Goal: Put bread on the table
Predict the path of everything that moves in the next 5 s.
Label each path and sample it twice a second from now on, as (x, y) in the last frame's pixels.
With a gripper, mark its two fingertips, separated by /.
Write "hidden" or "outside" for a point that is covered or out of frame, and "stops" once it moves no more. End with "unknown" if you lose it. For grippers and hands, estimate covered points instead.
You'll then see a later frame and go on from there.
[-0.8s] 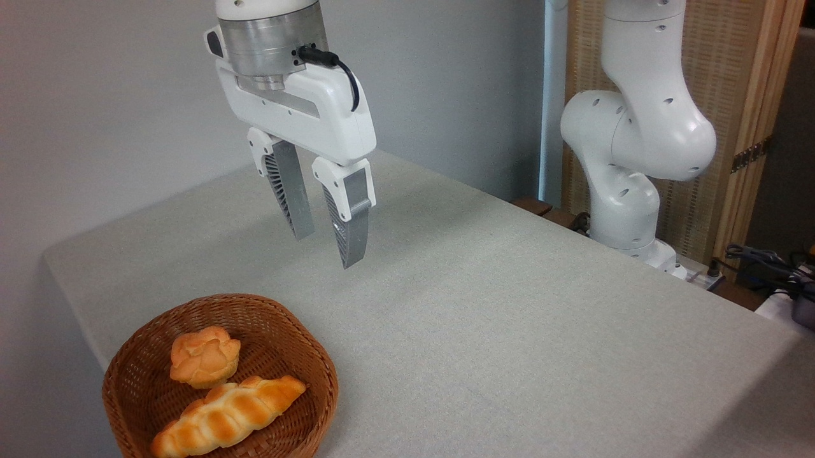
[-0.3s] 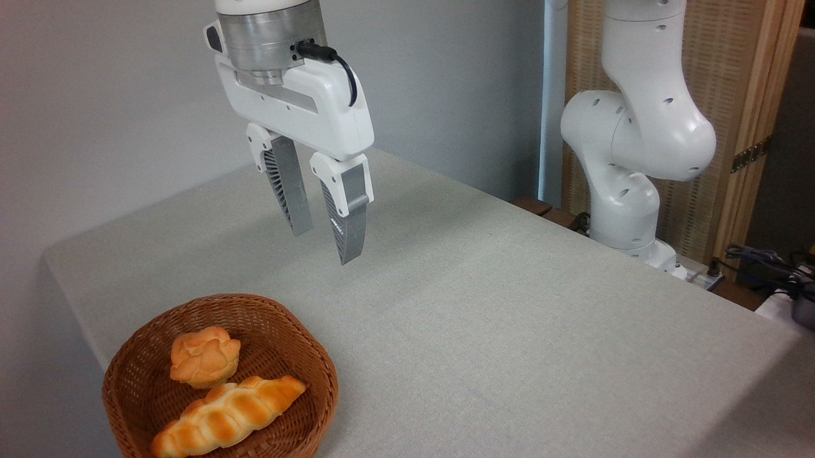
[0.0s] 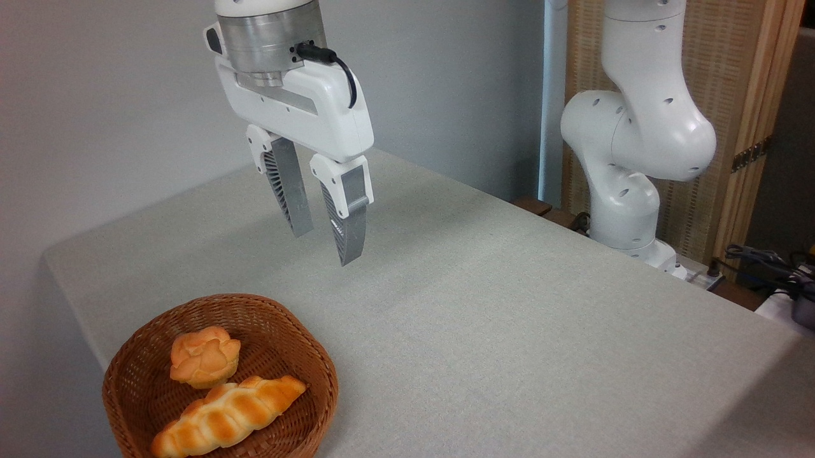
round bread roll: (205, 356) (205, 356) (205, 356) (200, 351) (198, 350) (200, 343) (255, 303) (342, 268) (350, 284) (350, 289) (350, 293)
robot gripper: (303, 233)/(352, 261) (266, 253)/(309, 285) (213, 306)/(252, 340) (192, 332)/(227, 367) (195, 340)/(222, 369) (196, 332)/(220, 354) (250, 291)/(271, 310) (338, 257)/(353, 275) (342, 264)/(357, 284) (321, 240)/(349, 265) (300, 217)/(341, 247)

